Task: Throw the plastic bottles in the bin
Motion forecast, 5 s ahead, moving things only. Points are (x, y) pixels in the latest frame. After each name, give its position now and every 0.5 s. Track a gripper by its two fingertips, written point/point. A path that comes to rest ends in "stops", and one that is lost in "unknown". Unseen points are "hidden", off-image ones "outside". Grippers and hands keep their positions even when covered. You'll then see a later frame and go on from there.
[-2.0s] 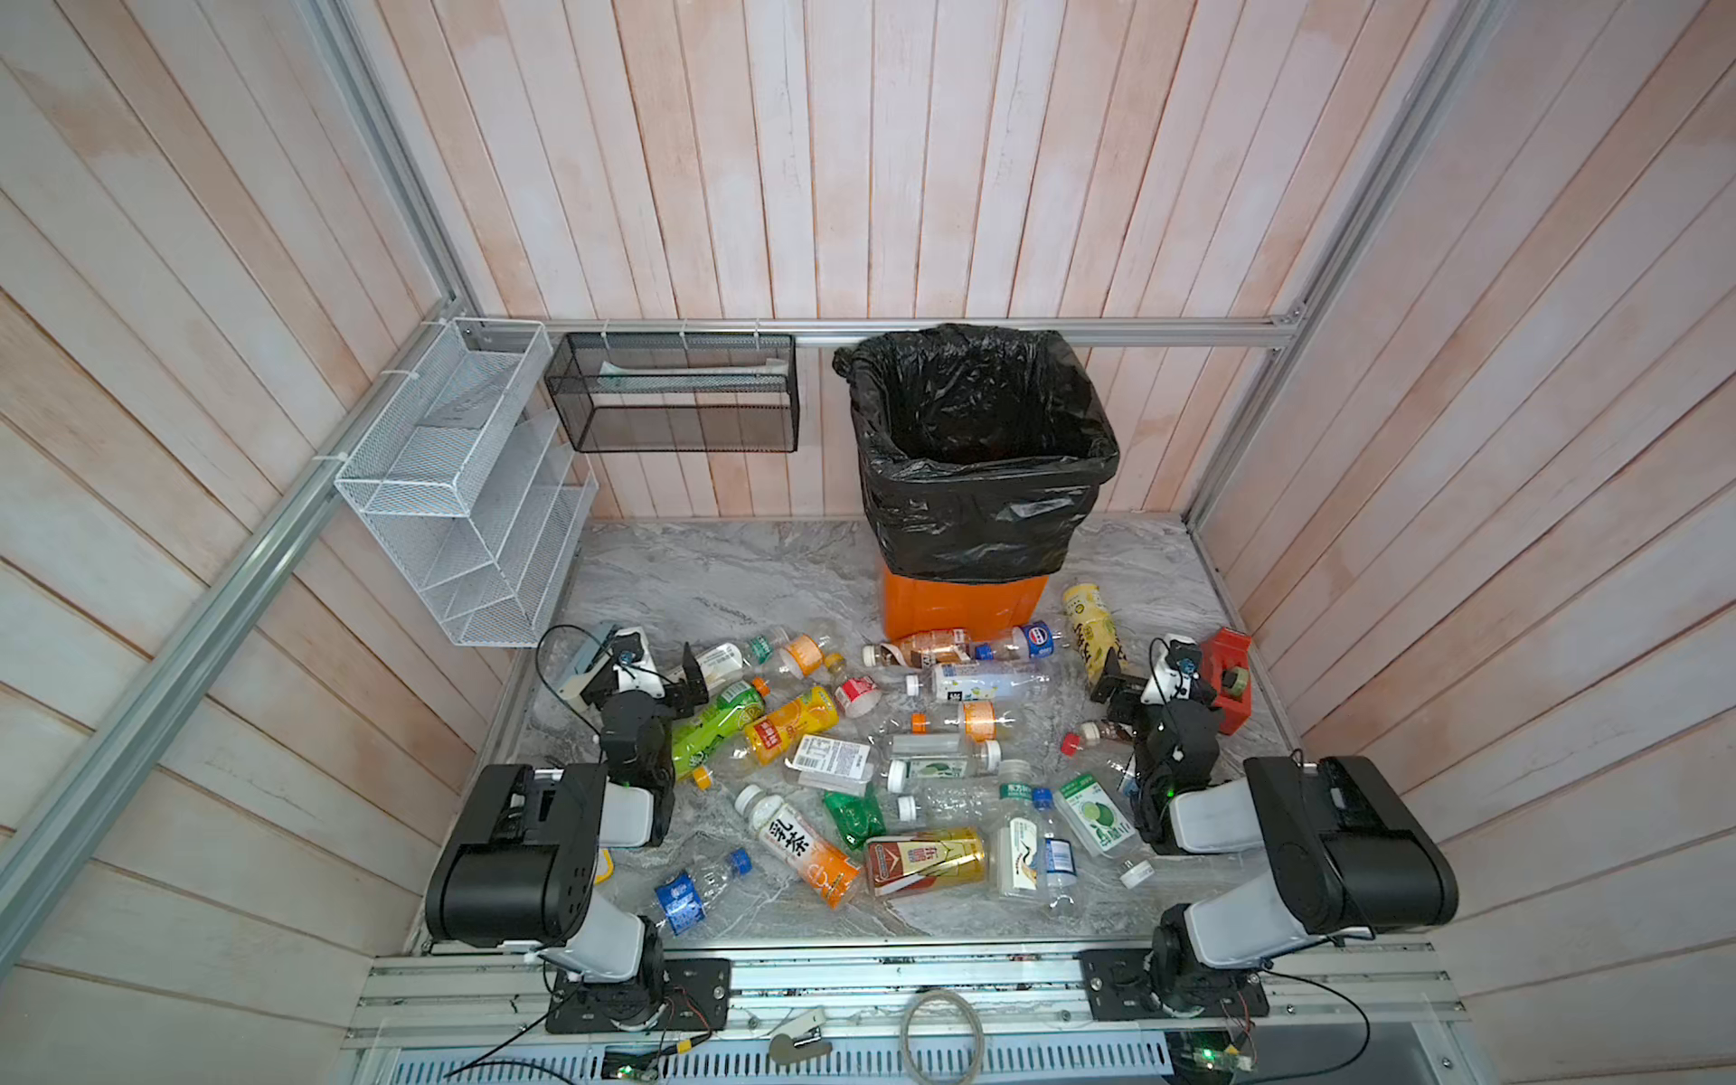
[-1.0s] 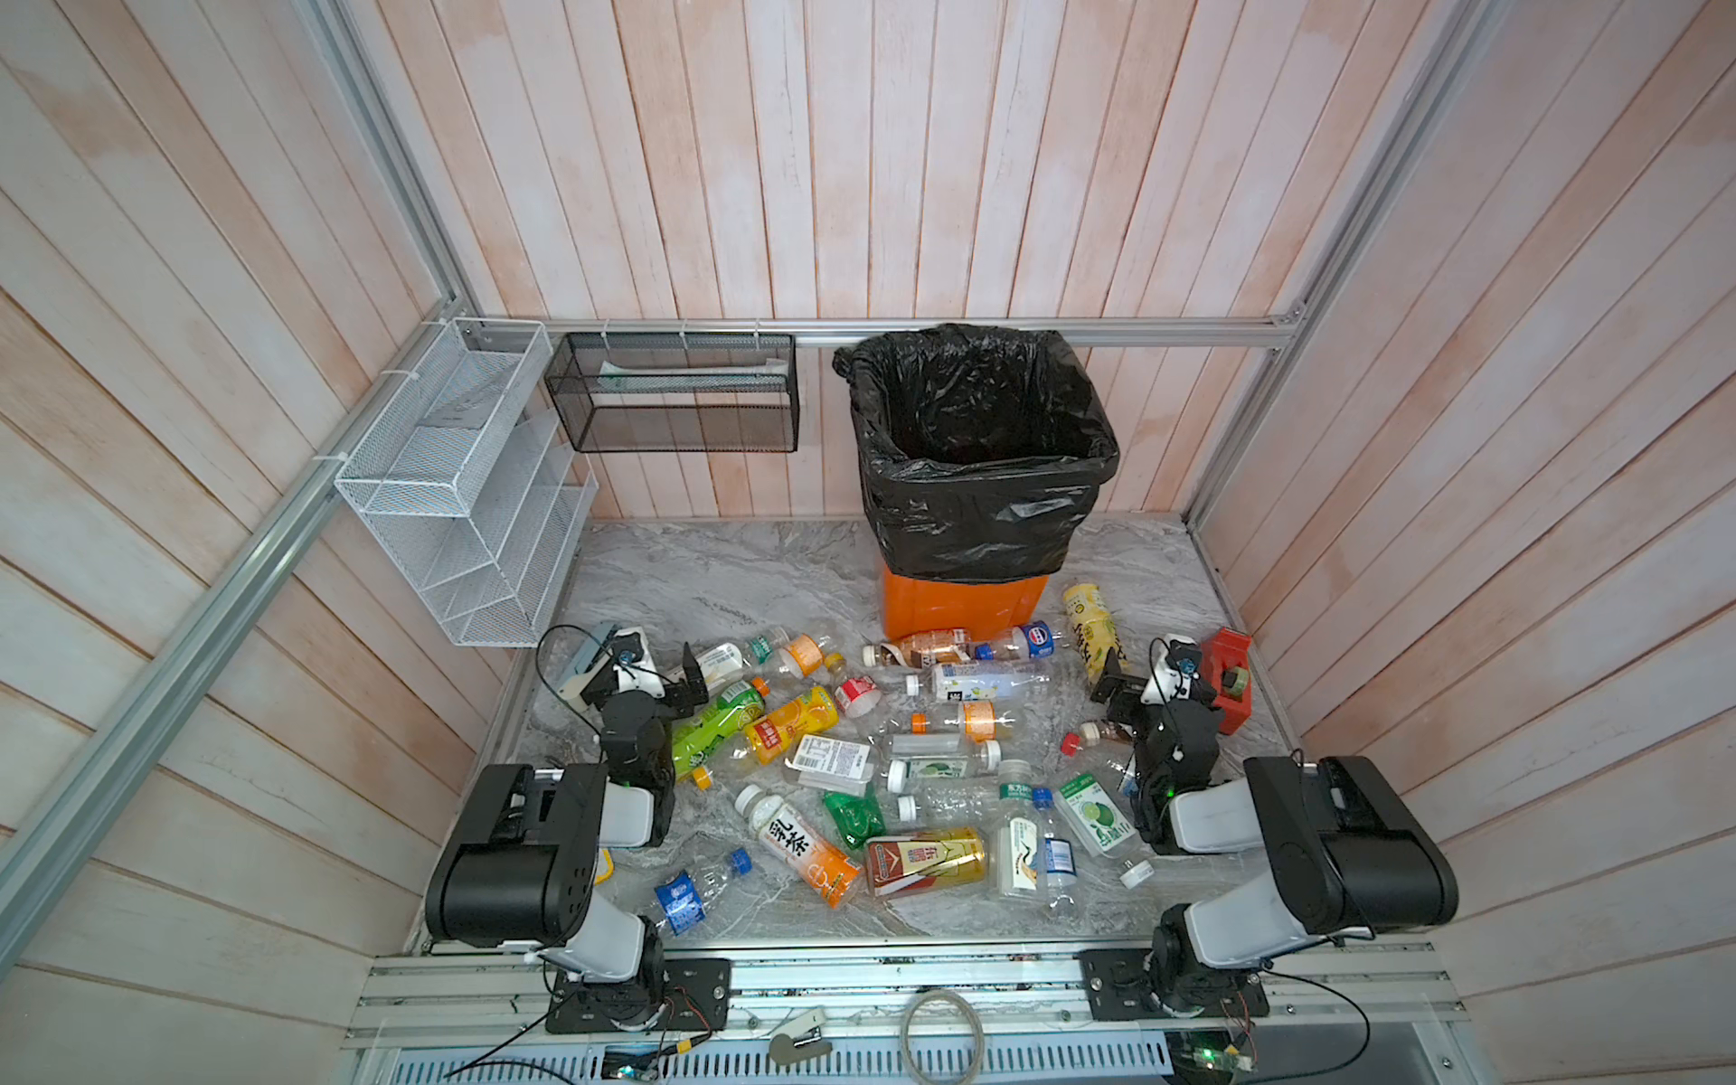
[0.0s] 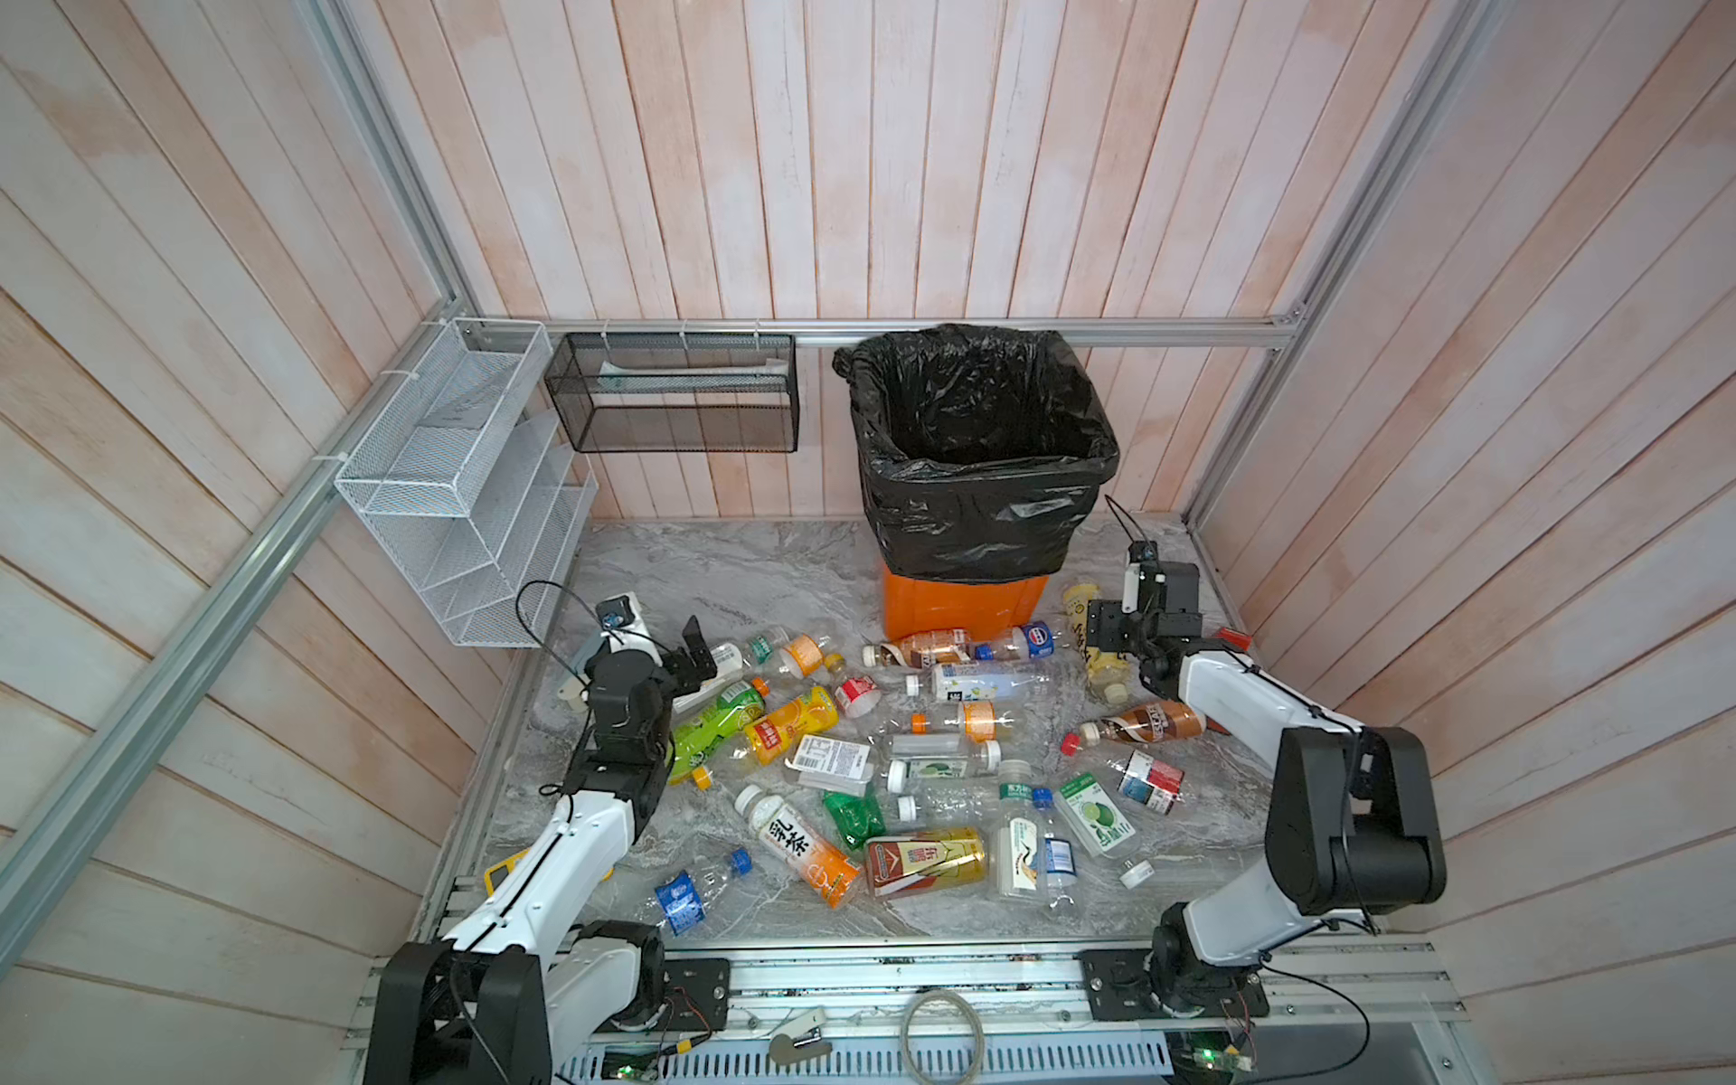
yellow-label bottle: (1093, 632) (1094, 632) (1097, 627) (1121, 599) (1231, 477) (1110, 325) hidden hidden hidden hidden hidden
left gripper: (619, 624)/(694, 616) (627, 639)/(700, 633) (632, 645)/(703, 643) (631, 642)/(701, 639) (621, 638)/(693, 633) (624, 642)/(697, 637) (626, 647)/(699, 642) (627, 651)/(700, 646) (692, 659)/(762, 665) (806, 673)/(863, 697) (967, 720)/(1008, 759)
right gripper: (1088, 605)/(1137, 599) (1082, 628)/(1128, 620) (1081, 633)/(1124, 625) (1102, 611)/(1145, 605) (1192, 513)/(1246, 526) (1079, 371)/(1139, 370) (1113, 376)/(1198, 371) (1115, 458)/(1183, 467) (1107, 578)/(1161, 586) (1096, 635)/(1147, 640) (1108, 667)/(1153, 676)

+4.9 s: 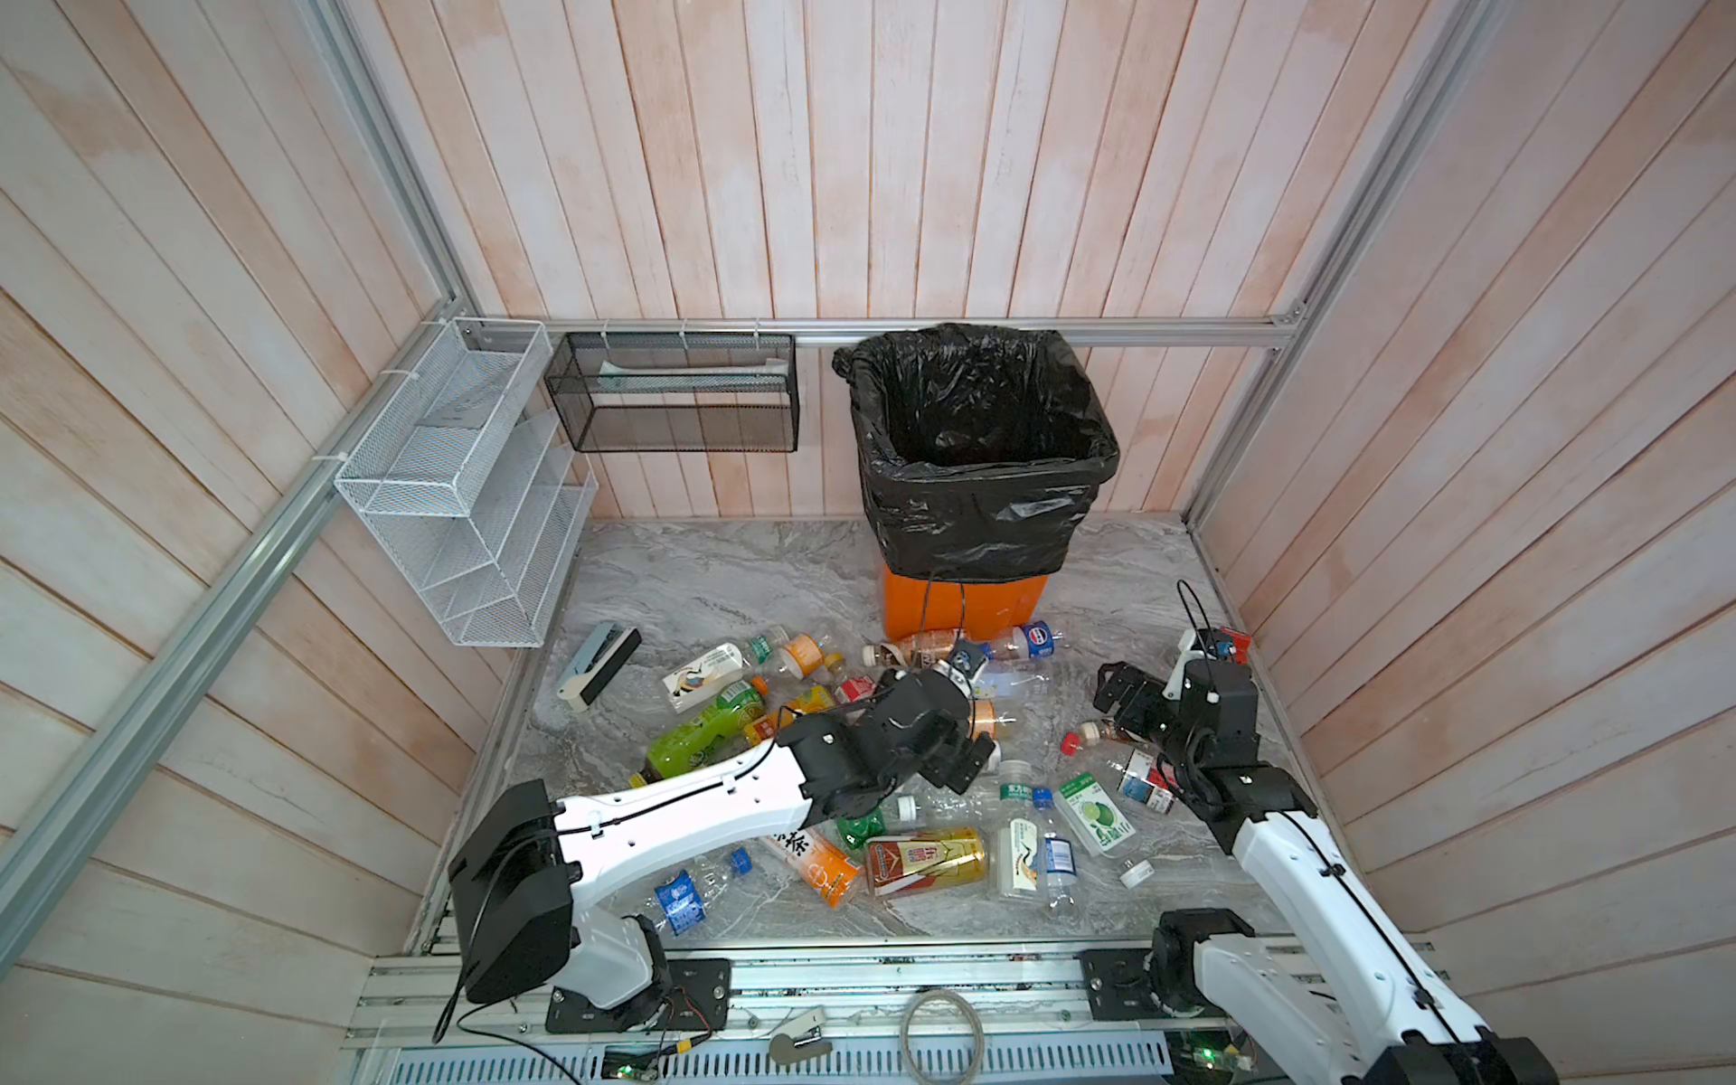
white-label bottle: (1017, 841) (1017, 841) (1017, 841) (1017, 841) (1017, 841) hidden hidden (982, 401) hidden hidden hidden
left gripper: (947, 705)/(993, 743) (1047, 778)/(1069, 825) (1042, 814)/(1047, 871) (1024, 820)/(1039, 873) (1020, 822)/(1039, 868) (1020, 802)/(1043, 846) (987, 722)/(1039, 759) (963, 412)/(1025, 439) (922, 391)/(963, 418) (904, 460)/(958, 486) (882, 534)/(945, 558)

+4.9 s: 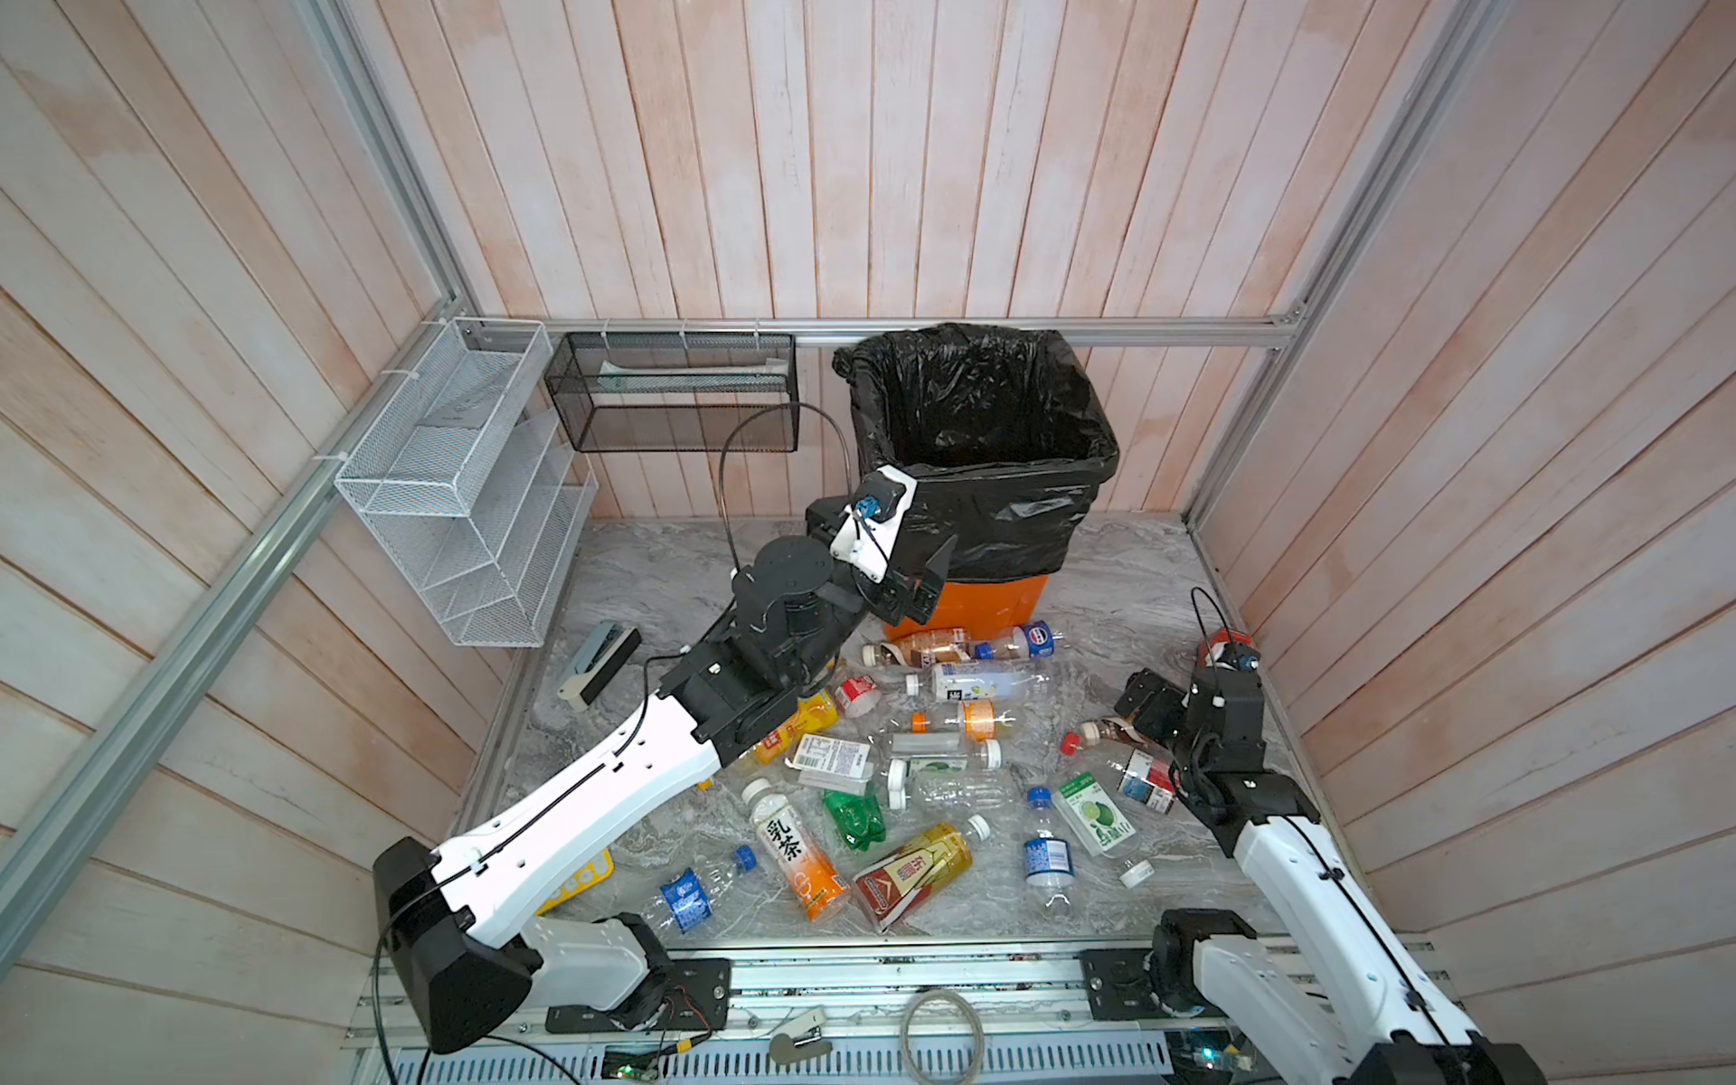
brown coffee bottle: (1147, 722) (1147, 722) (1144, 719) (1138, 711) (1124, 696) (1118, 672) (1199, 569) (1202, 419) hidden hidden hidden
left gripper: (890, 515)/(955, 540) (851, 610)/(906, 630) (832, 642)/(886, 655) (825, 648)/(883, 656) (822, 650)/(882, 658) (814, 655)/(874, 663) (792, 664)/(852, 671) (767, 671)/(826, 674) (749, 673)/(808, 675) (727, 673)/(789, 675) (716, 673)/(778, 675)
right gripper: (1126, 681)/(1155, 673) (1119, 700)/(1149, 683) (1112, 698)/(1140, 674) (1103, 691)/(1132, 663) (1097, 686)/(1128, 659) (1100, 671)/(1133, 646) (1171, 581)/(1204, 551) (1185, 419)/(1218, 412) (1065, 347)/(1120, 387) (1101, 415)/(1170, 425) (1089, 538)/(1140, 551)

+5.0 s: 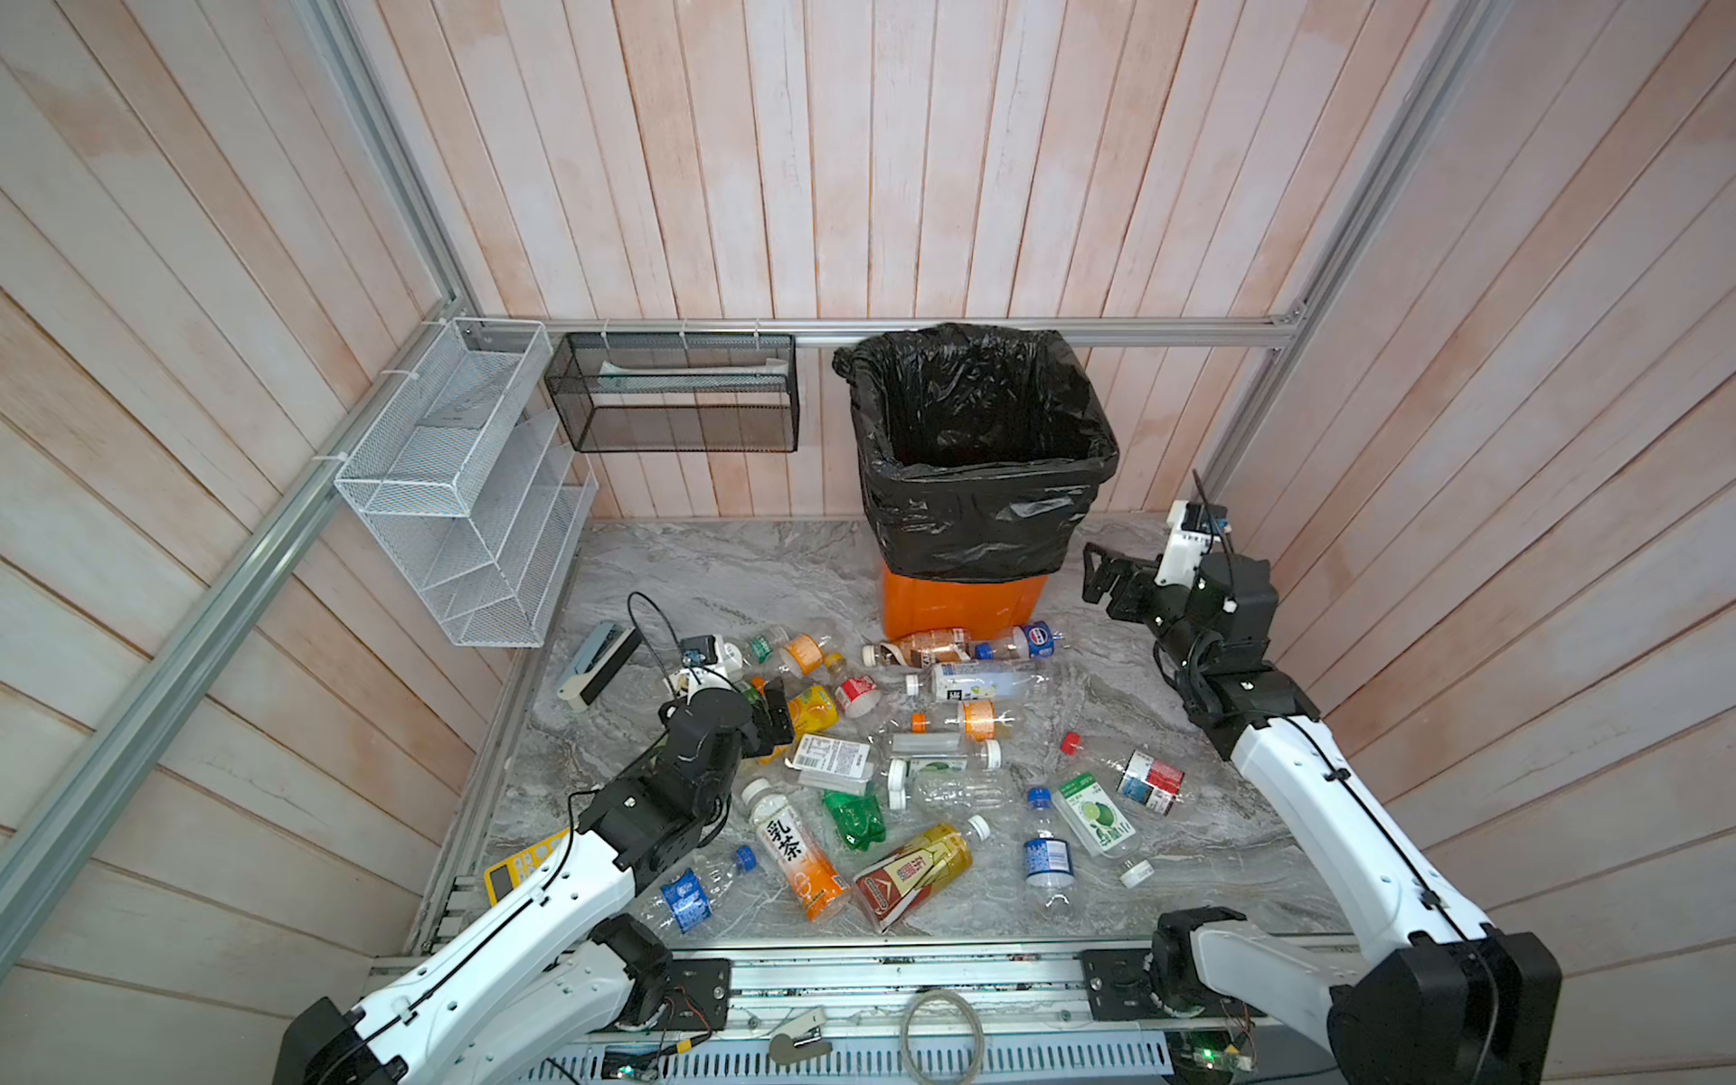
clear bottle with red cap: (1128, 773) (1128, 773) (1128, 773) (1128, 773) (1129, 773) (1132, 767) (1141, 753) (1178, 693) (1247, 481) (1218, 331) hidden
left gripper: (716, 673)/(778, 675) (739, 684)/(798, 689) (755, 689)/(812, 695) (762, 695)/(819, 700) (765, 697)/(819, 703) (765, 697)/(822, 703) (762, 697)/(819, 703) (753, 694)/(811, 699) (737, 686)/(797, 692) stops
right gripper: (1088, 545)/(1139, 559) (1105, 646)/(1138, 622) (1120, 700)/(1163, 670) (1109, 743)/(1152, 716) (1098, 735)/(1139, 708) (1093, 732)/(1134, 705) (1098, 721)/(1137, 694) (1128, 676)/(1170, 658) (1187, 501)/(1241, 510) (1113, 369)/(1162, 389) (1076, 429)/(1120, 454)

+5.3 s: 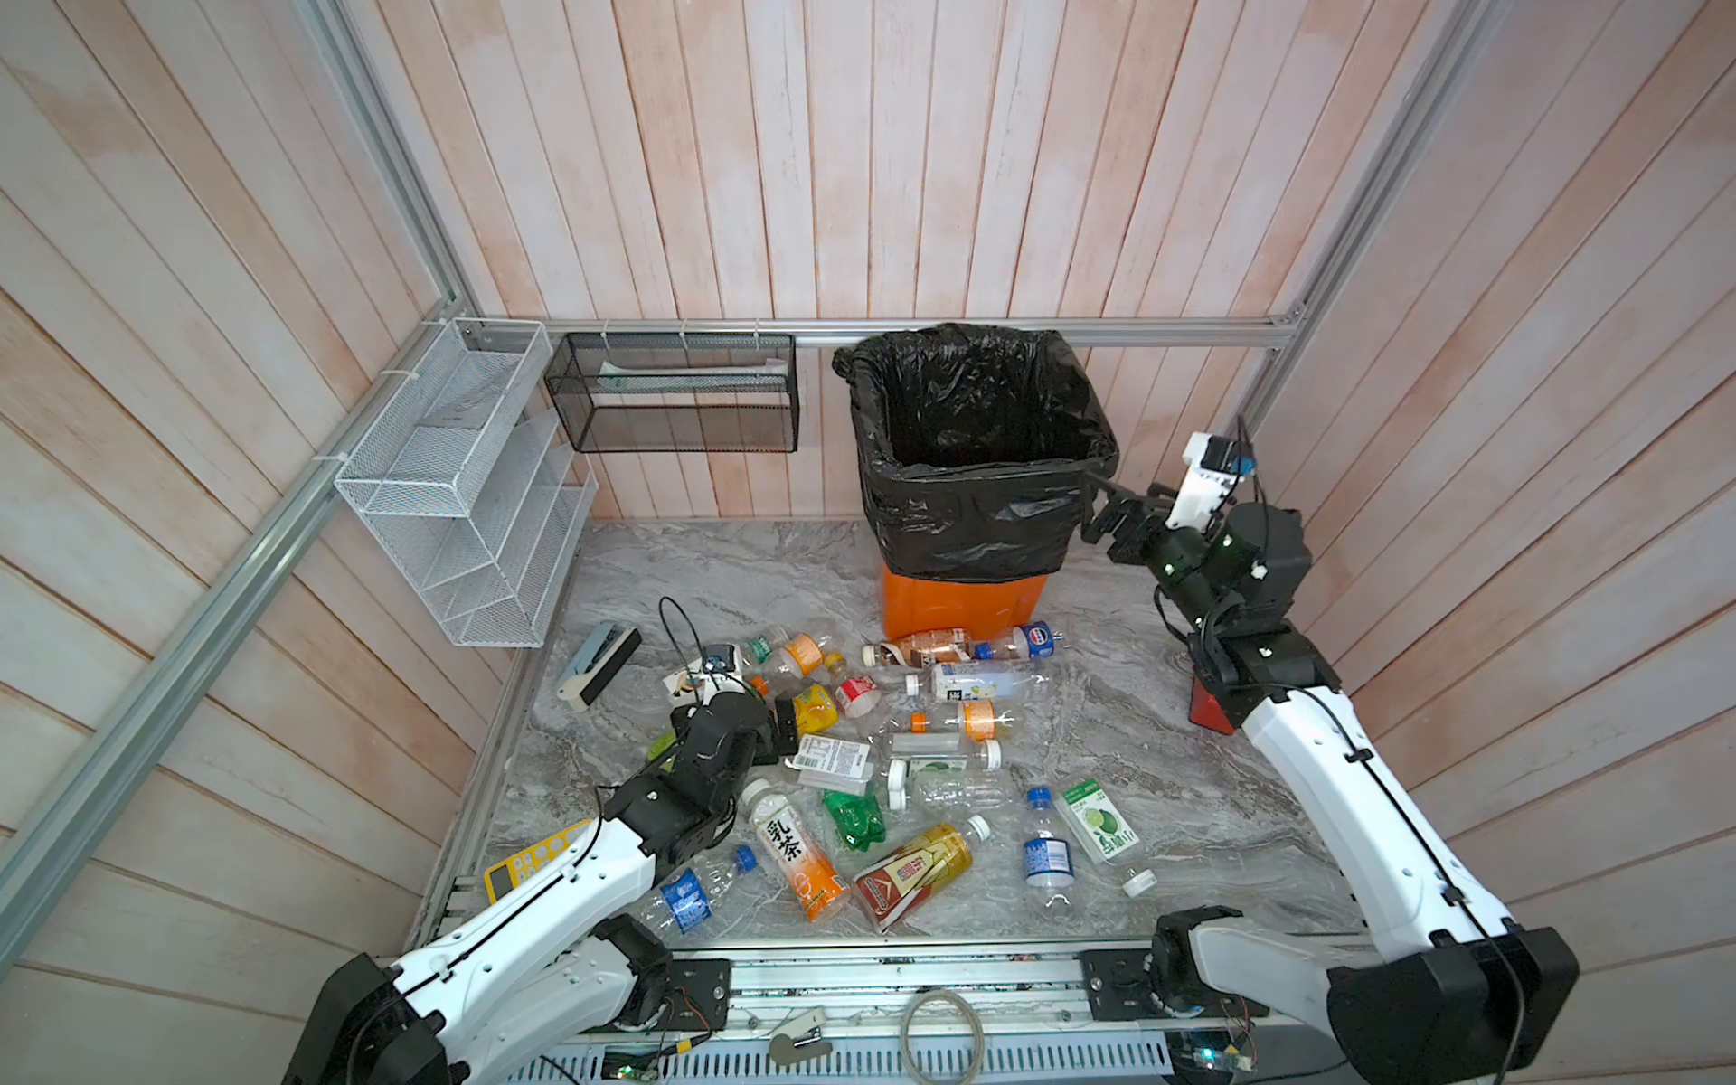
right gripper: (1093, 483)/(1142, 502) (1058, 667)/(1087, 648) (1073, 754)/(1101, 716) (1067, 814)/(1102, 771) (1079, 817)/(1115, 779) (1077, 828)/(1112, 790) (1072, 829)/(1111, 790) (1072, 813)/(1113, 781) (1071, 810)/(1112, 778) (1066, 821)/(1108, 784) (1058, 826)/(1105, 792)

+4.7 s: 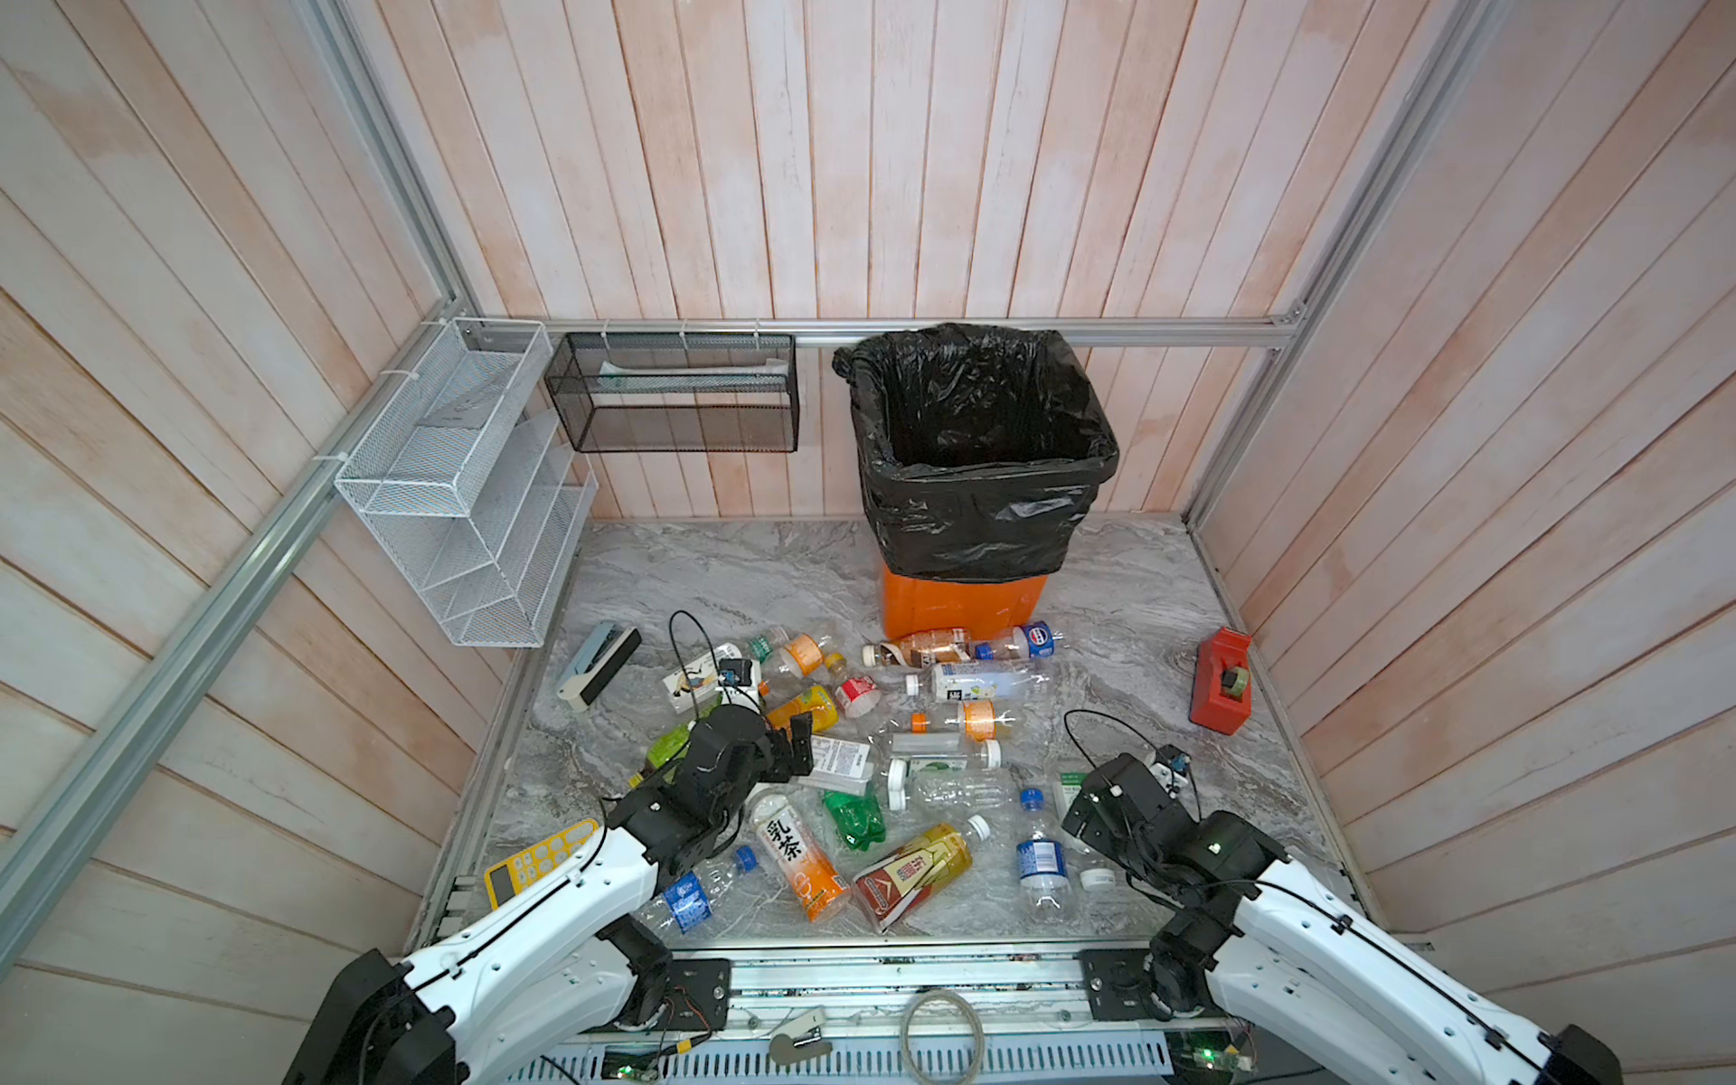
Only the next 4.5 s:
clear bottle with lime label: (1088, 822) (1090, 822) (1092, 814) (1109, 781) (1191, 599) (1134, 315) hidden hidden hidden hidden
left gripper: (751, 705)/(811, 713) (751, 705)/(811, 713) (751, 705)/(811, 713) (751, 705)/(811, 713) (746, 705)/(803, 713) (743, 703)/(800, 711) (730, 696)/(788, 702) (705, 683)/(767, 686) (723, 685)/(783, 690) (739, 684)/(798, 690)
right gripper: (1063, 825)/(1107, 787) (1055, 827)/(1104, 795) (1057, 820)/(1106, 793) (1072, 793)/(1120, 766) (1150, 602)/(1210, 613) (1093, 325)/(1161, 347) (1066, 354)/(1110, 390) (1066, 431)/(1101, 464) (1083, 539)/(1125, 560) (1063, 651)/(1101, 656)

